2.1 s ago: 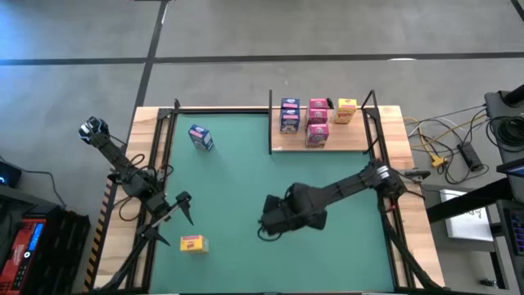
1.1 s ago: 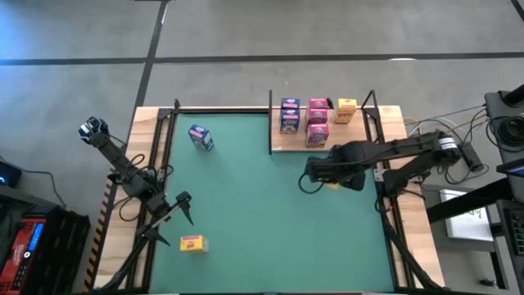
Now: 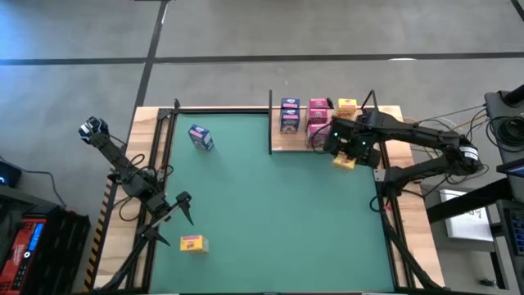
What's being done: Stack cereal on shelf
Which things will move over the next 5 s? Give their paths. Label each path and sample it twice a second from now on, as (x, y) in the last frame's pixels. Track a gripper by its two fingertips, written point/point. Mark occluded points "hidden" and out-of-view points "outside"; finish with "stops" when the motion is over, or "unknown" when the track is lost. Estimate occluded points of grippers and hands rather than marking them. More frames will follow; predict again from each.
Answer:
yellow cereal box: (345, 158) (345, 141) (344, 132) (343, 126) (344, 124) (345, 121) stops
robot's right gripper: (334, 158)/(350, 163) (335, 136)/(350, 143) (334, 129)/(348, 134) (333, 123)/(349, 127) (337, 121)/(353, 124) (336, 119)/(352, 122) (335, 119)/(353, 122) (336, 121)/(354, 123) (336, 128)/(355, 131) (330, 148)/(351, 152) (319, 172)/(340, 174)

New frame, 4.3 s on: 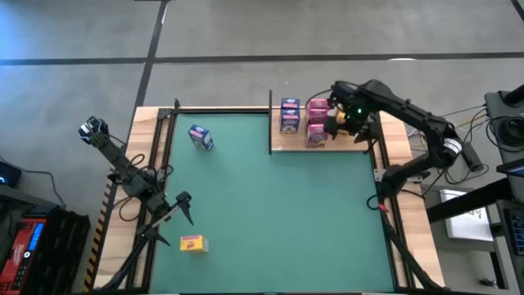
robot's right gripper: (333, 139)/(353, 142) (327, 163)/(348, 166) (309, 184)/(328, 186) (295, 192)/(305, 181) (310, 186)/(312, 170) (323, 183)/(322, 168) stops

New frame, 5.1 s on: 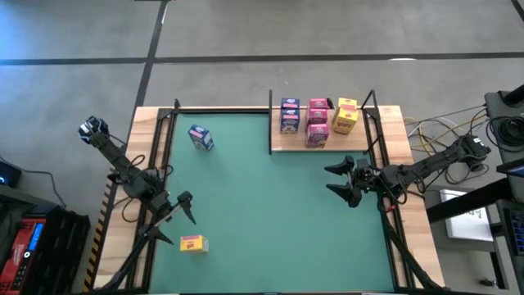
robot's left gripper: (195, 225)/(174, 244) (206, 212)/(199, 223) (202, 224)/(201, 224) (196, 237)/(201, 230) (196, 240)/(211, 235) (206, 220)/(221, 214) (206, 207)/(223, 205) (204, 190)/(223, 192) (199, 166)/(219, 167) (187, 140)/(207, 137) (185, 128)/(206, 128)

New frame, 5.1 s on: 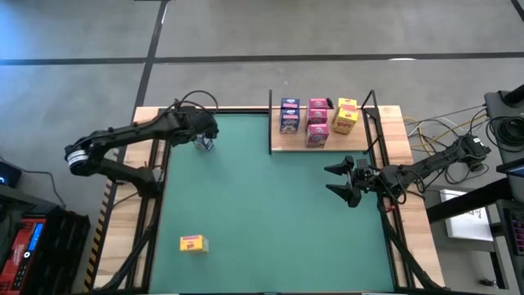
blue cereal box: (201, 138) (201, 138) (202, 140) (203, 140) (204, 140) (205, 141) (205, 140) (211, 143) (224, 148) (235, 154) (244, 161)
robot's left gripper: (185, 127)/(206, 128) (187, 127)/(208, 128) (185, 130)/(205, 131) (186, 128)/(206, 130) (190, 128)/(209, 135) (190, 128)/(208, 138) (190, 129)/(206, 138) (195, 134)/(208, 139) (207, 137)/(221, 143) (223, 147)/(237, 154) (233, 154)/(247, 160)

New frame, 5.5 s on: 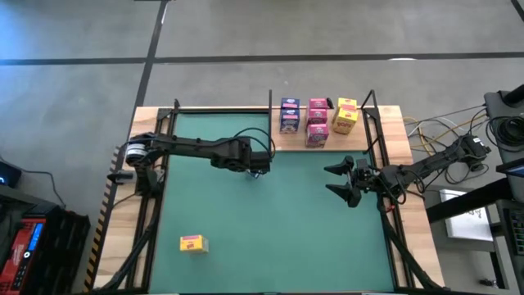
robot's left gripper: (235, 160)/(250, 163) (238, 165)/(253, 167) (240, 167)/(255, 169) (241, 166)/(261, 167) (248, 167)/(269, 169) (249, 169)/(270, 172) (218, 192)/(242, 190) (195, 230)/(219, 222) (175, 238)/(200, 232) (178, 241)/(203, 237) (183, 242)/(205, 237)

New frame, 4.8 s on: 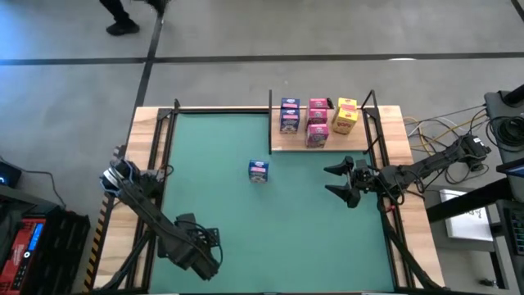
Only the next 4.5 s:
robot's left gripper: (181, 240)/(205, 237) (187, 242)/(204, 238) (205, 222)/(220, 220) (223, 199)/(237, 200) (231, 188)/(245, 190) (233, 181)/(247, 183) (233, 182)/(249, 184) (232, 178)/(252, 182) (219, 170)/(241, 175) (215, 150)/(232, 162)

